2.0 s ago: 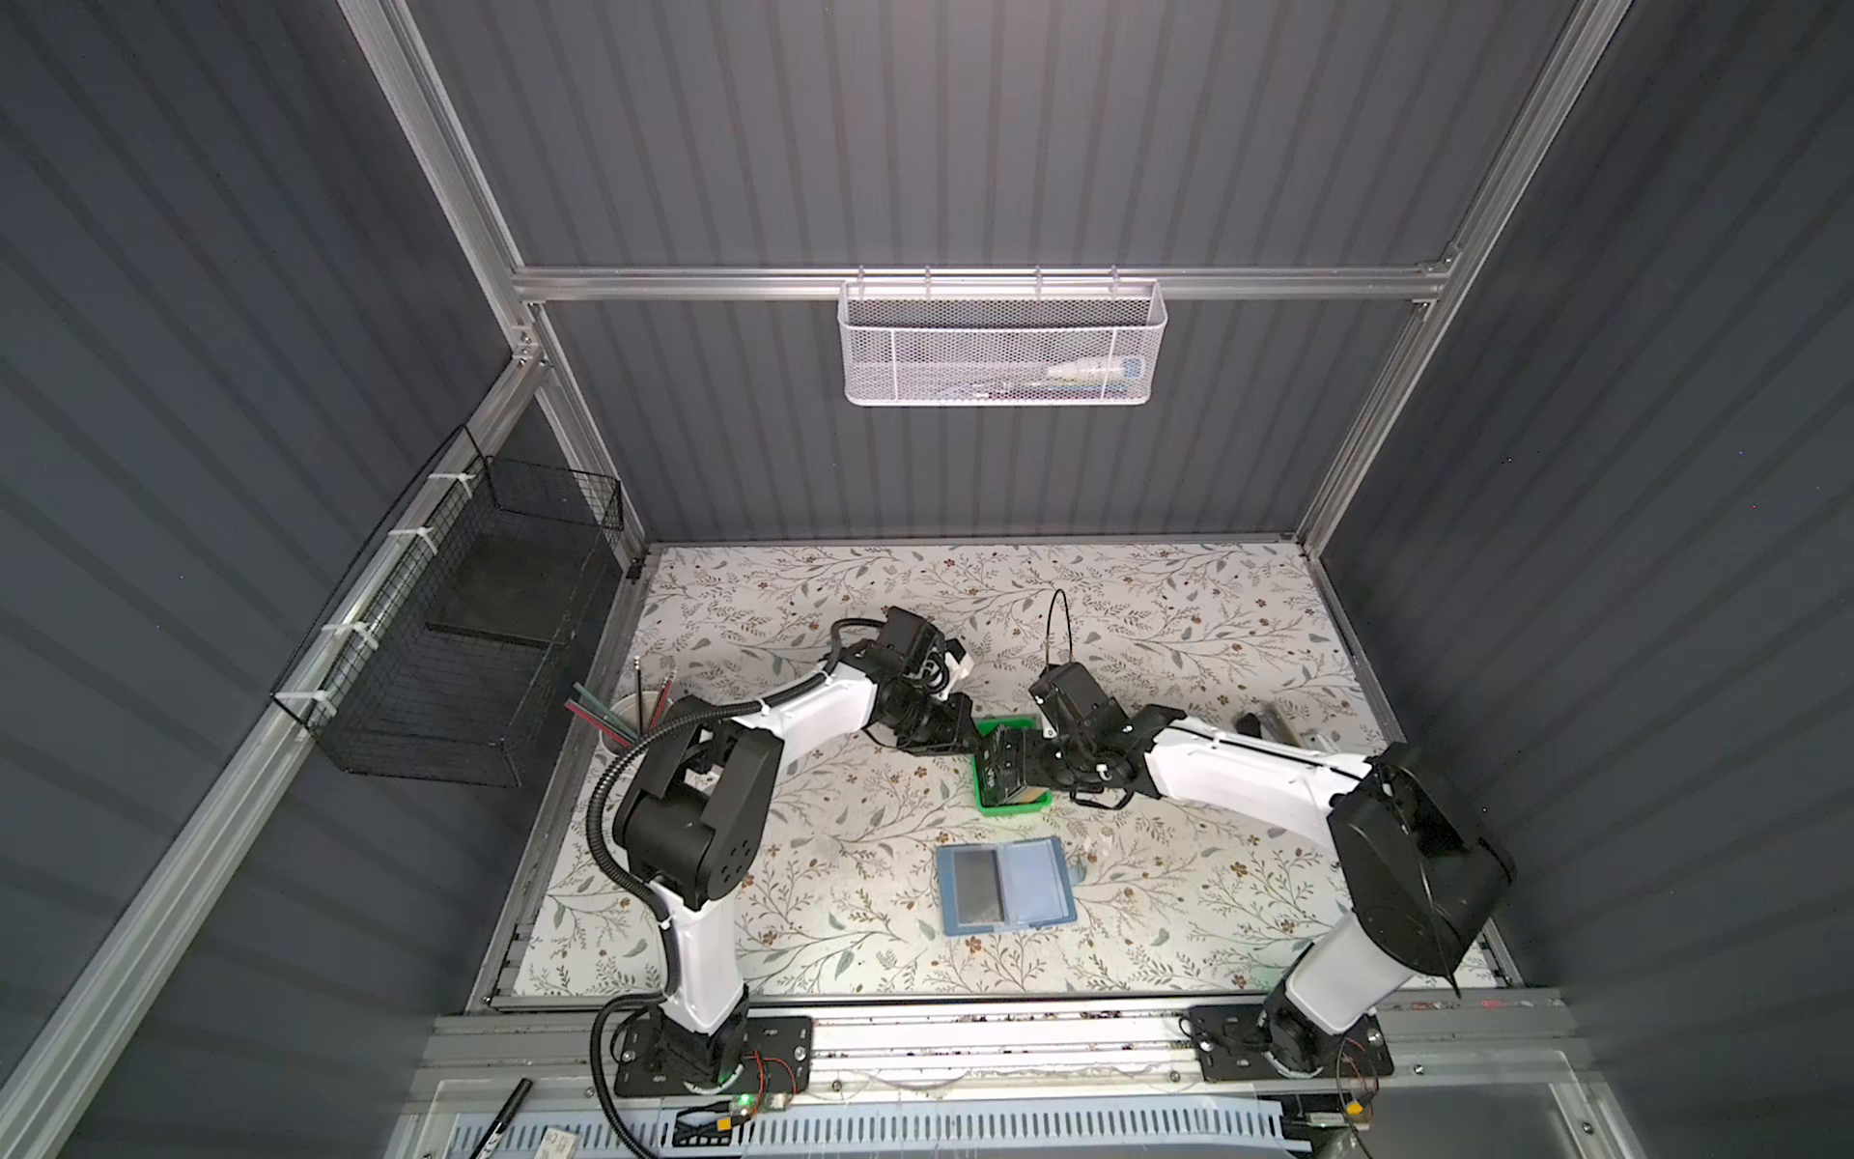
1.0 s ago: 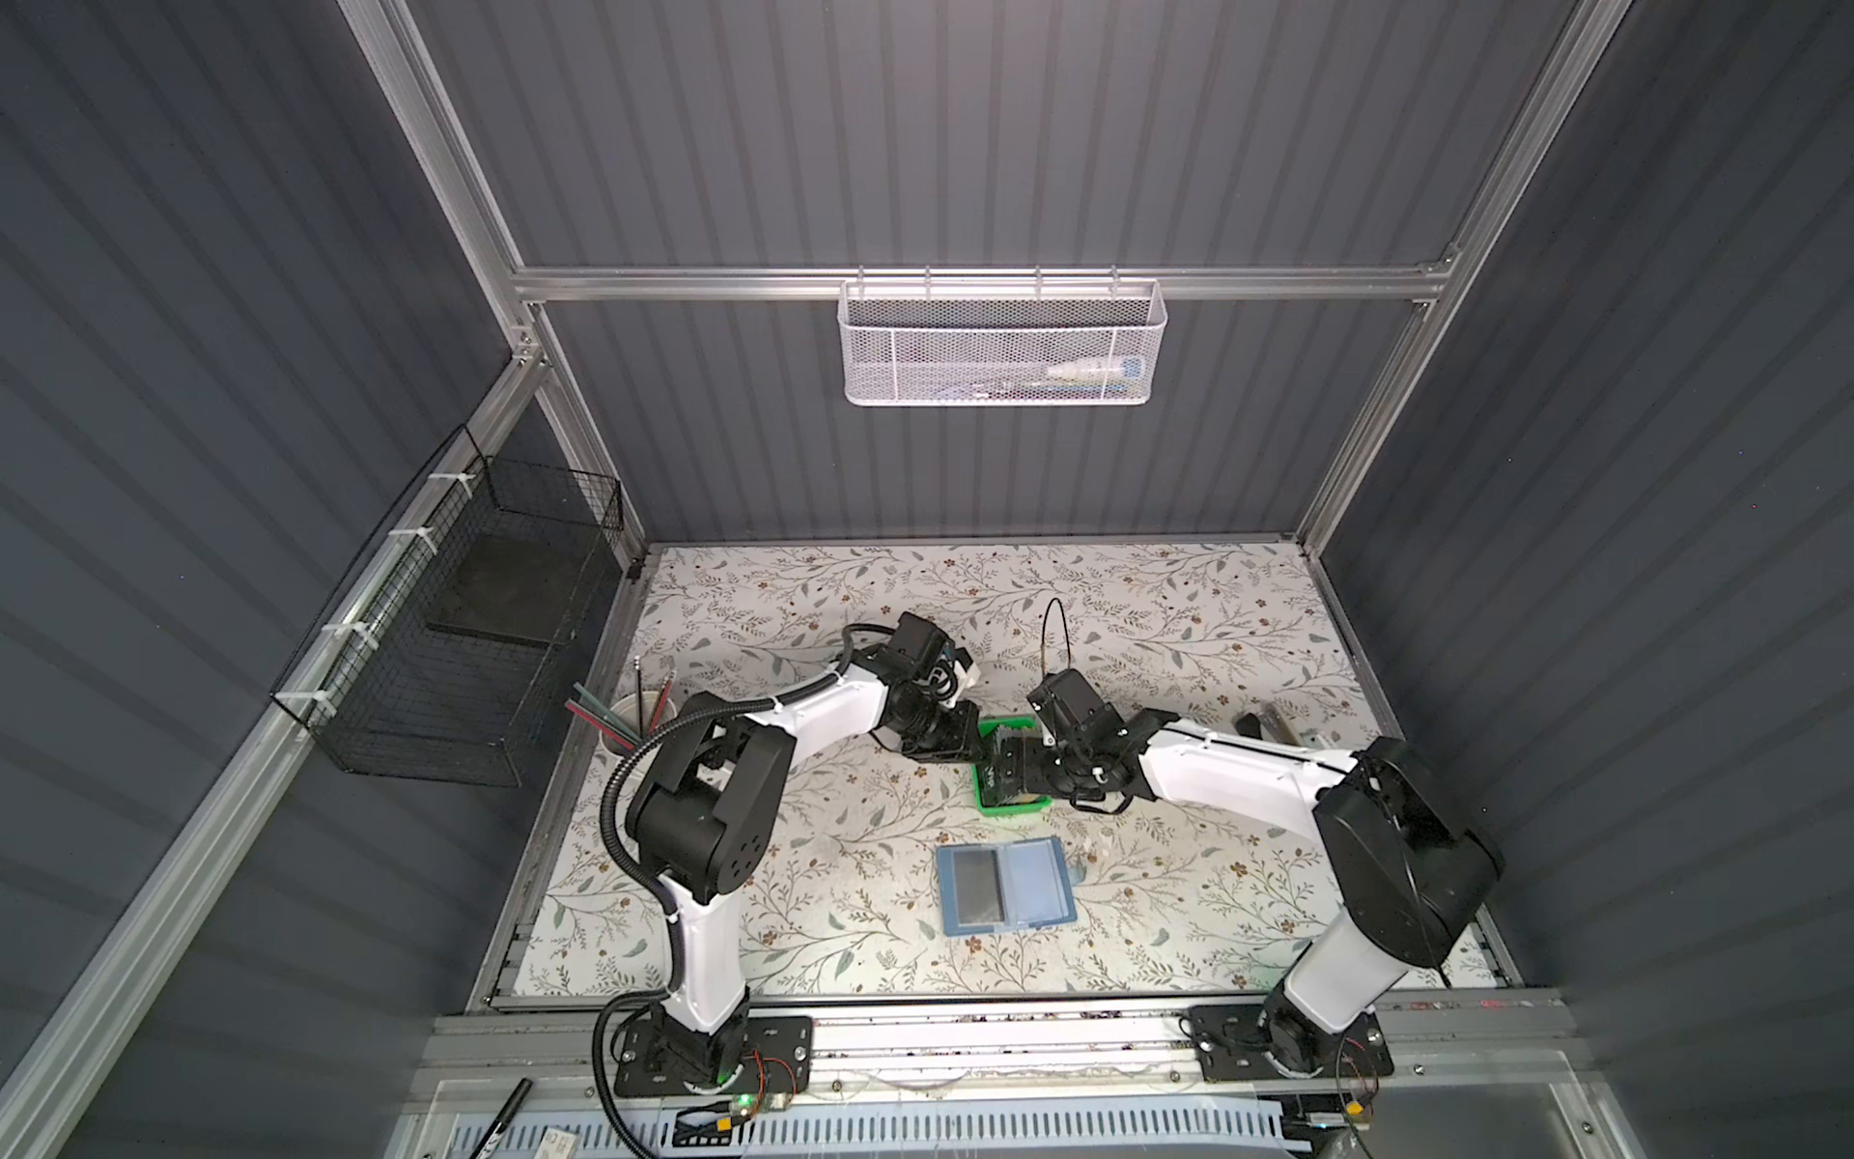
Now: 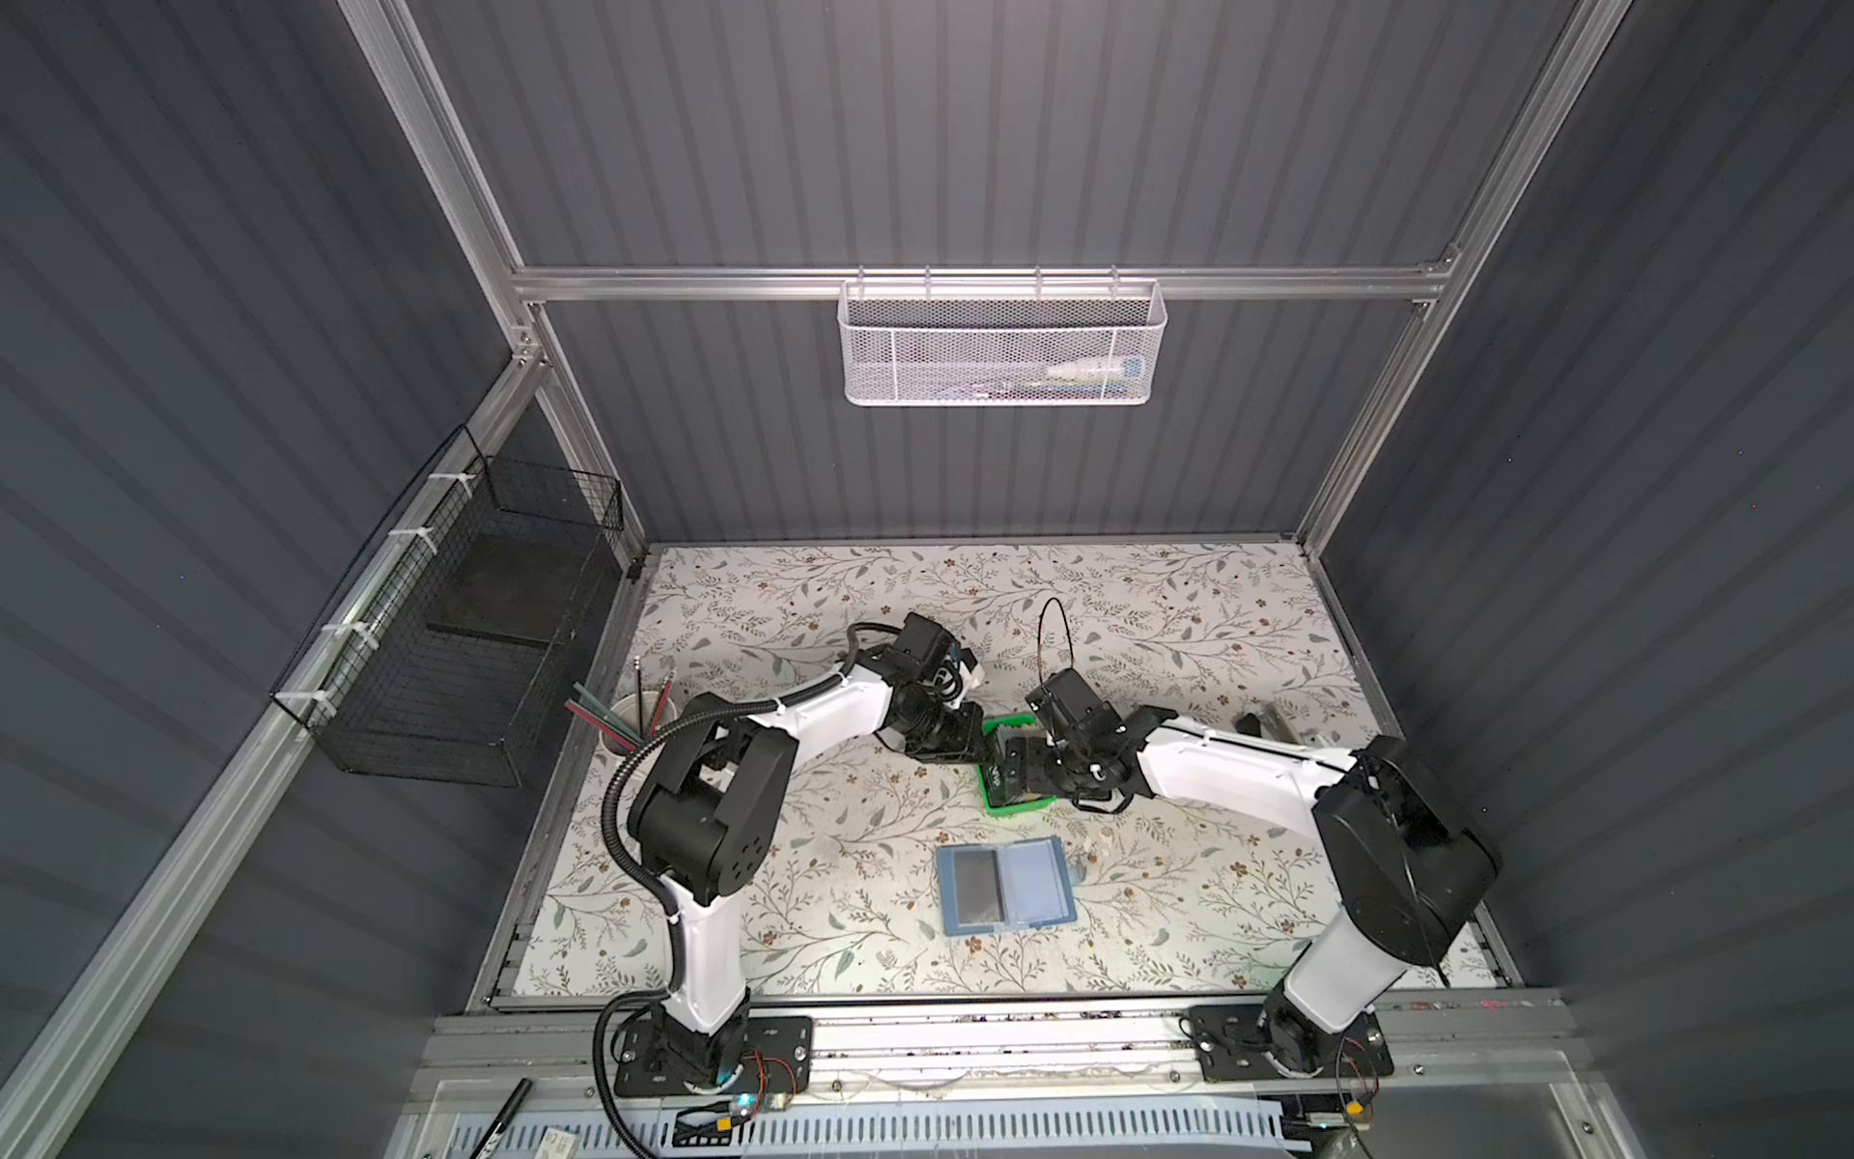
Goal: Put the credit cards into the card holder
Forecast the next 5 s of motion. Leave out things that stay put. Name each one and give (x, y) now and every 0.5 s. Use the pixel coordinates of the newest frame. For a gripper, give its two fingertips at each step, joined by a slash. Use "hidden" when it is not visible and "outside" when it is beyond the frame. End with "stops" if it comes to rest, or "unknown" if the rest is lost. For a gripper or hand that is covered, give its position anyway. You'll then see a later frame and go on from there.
right gripper: (1002, 785)/(1002, 745) (1005, 782)/(1005, 742) (1009, 780)/(1011, 742) (1014, 777)/(1017, 744) (1020, 773)/(1023, 748) (1018, 773)/(1021, 752) (1013, 777)/(1016, 757) (1012, 778)/(1015, 758) (1019, 777)/(1021, 755) (1035, 779)/(1036, 758) (1056, 788)/(1059, 773)

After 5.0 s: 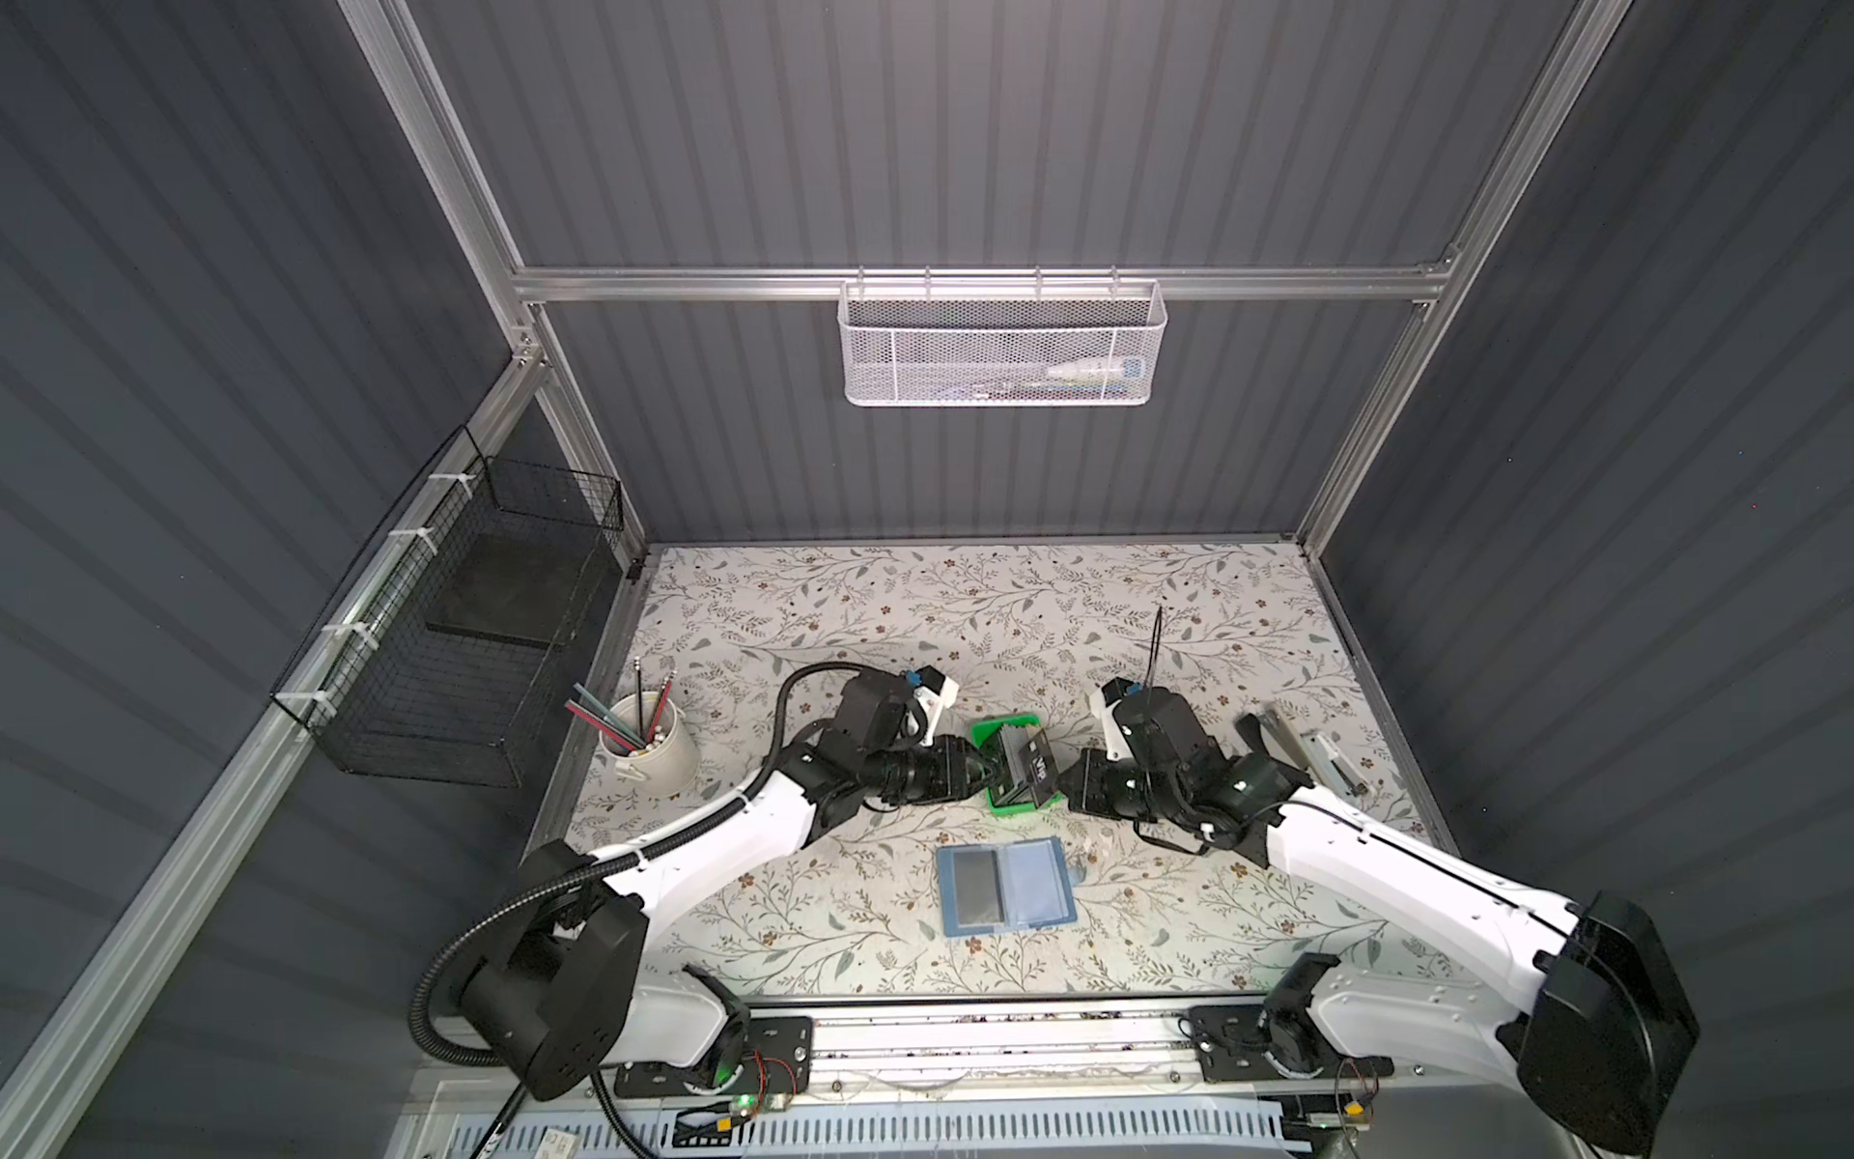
black credit card: (1023, 762) (1041, 753) (1059, 745) (1078, 736) (1075, 741) (1066, 757) (1026, 804) (999, 849) (994, 855) stops
left gripper: (1005, 777)/(1002, 762) (1029, 777)/(1025, 763) (1054, 777)/(1047, 764) (1078, 777)/(1069, 765) (1075, 775)/(1066, 763) (1064, 788)/(1056, 777) (1019, 832)/(1010, 820) (1002, 872)/(994, 861) (997, 877)/(988, 866) stops
right gripper: (1057, 788)/(1060, 774) (1075, 787)/(1075, 773) (1092, 786)/(1089, 772) (1109, 785)/(1104, 771) (1103, 786)/(1101, 772) (1099, 797)/(1099, 785) (1088, 830)/(1088, 819) (1083, 880)/(1083, 869) (1078, 897)/(1080, 884) (1075, 910)/(1075, 895) (1069, 910)/(1069, 895)

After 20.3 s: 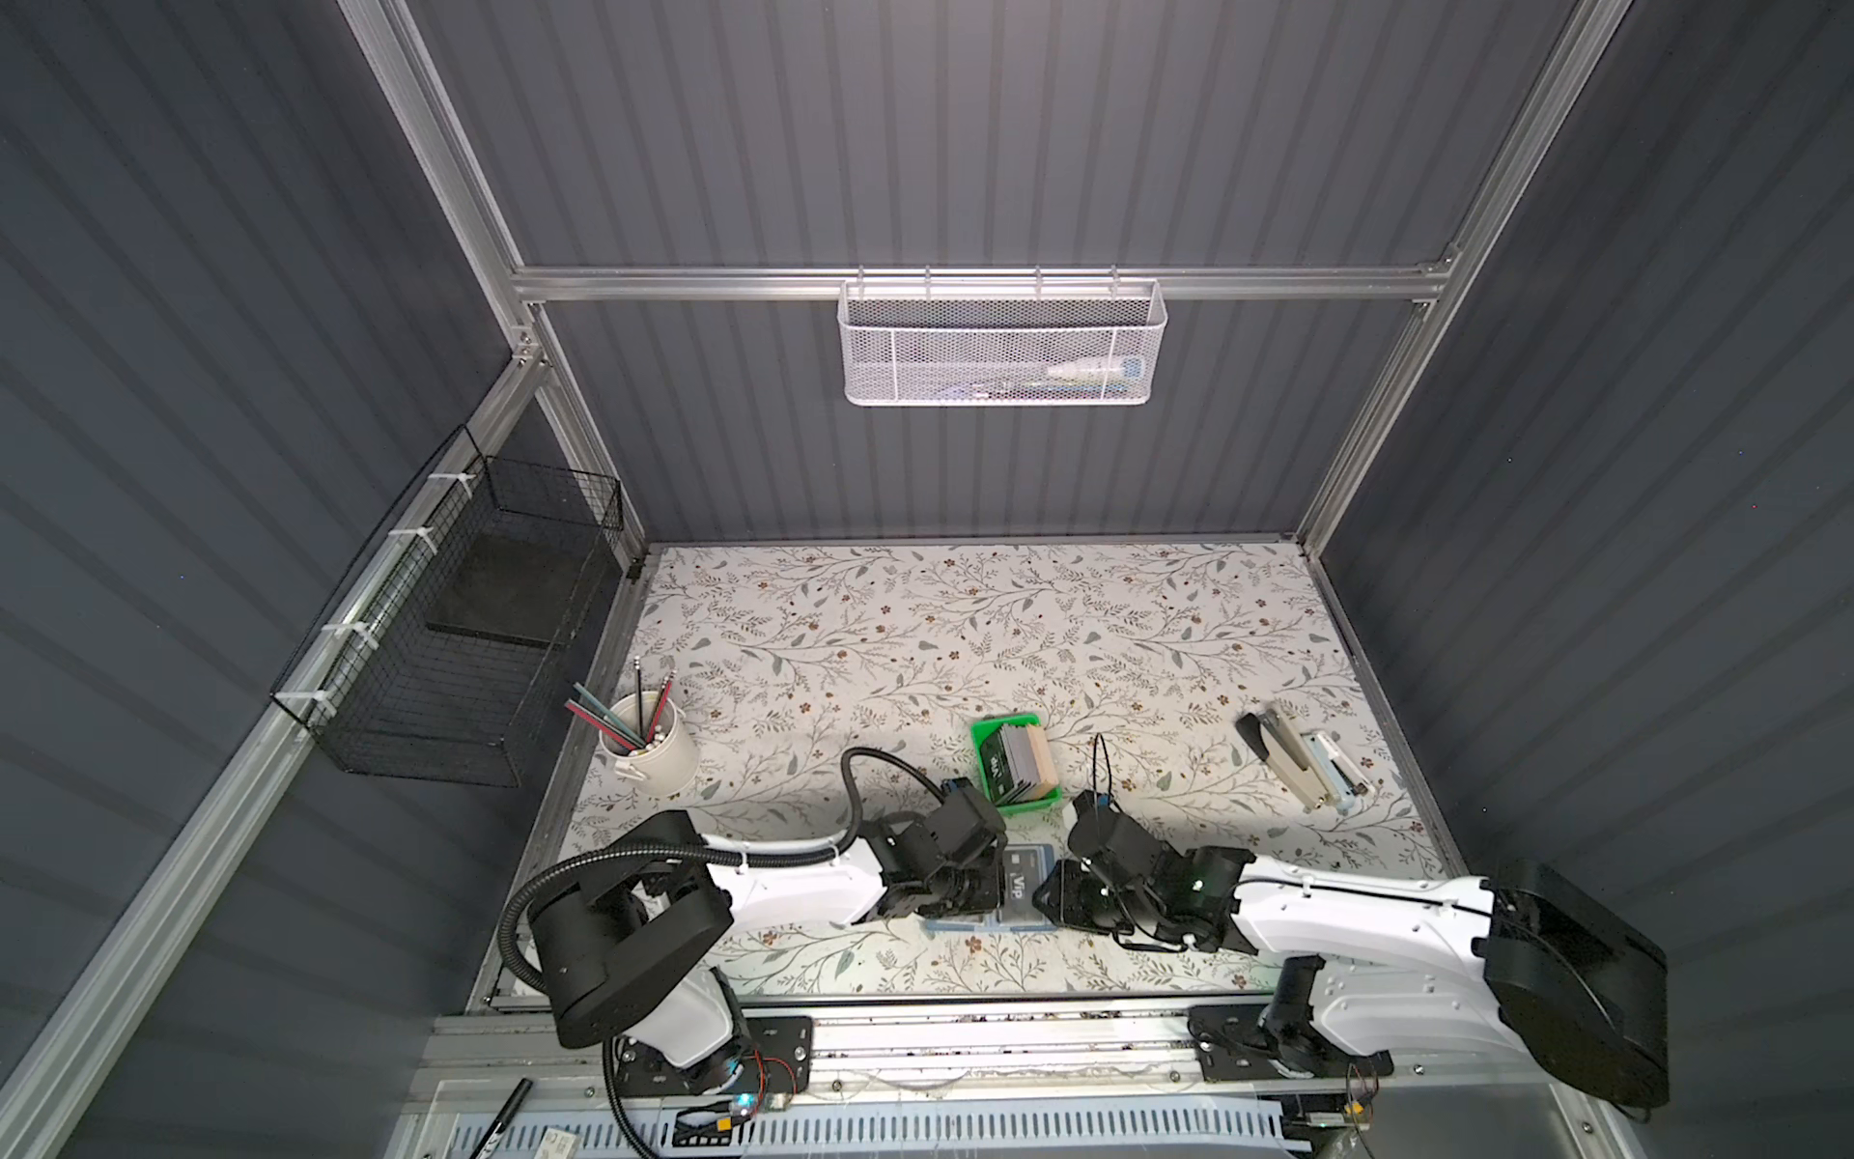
black credit card: (1023, 881) (1025, 881) (1025, 881) (1020, 878) (1013, 878) (1005, 878) (992, 880) (979, 885) stops
left gripper: (999, 898)/(997, 884) (999, 898)/(997, 884) (999, 898)/(997, 884) (997, 901)/(994, 886) (992, 876)/(987, 862) (971, 845)/(965, 832) (952, 825)/(946, 814) (949, 827)/(943, 816) (943, 801)/(938, 788) (941, 768)/(938, 753) (944, 750)/(941, 736)
right gripper: (1031, 901)/(1034, 890) (1029, 901)/(1032, 890) (1026, 898)/(1029, 887) (1017, 890)/(1020, 879) (1008, 885)/(1011, 873) (998, 884)/(1000, 872) (982, 883)/(985, 871) (966, 873)/(970, 857) (982, 856)/(986, 826) (1015, 837)/(1016, 798) (1037, 823)/(1037, 782)

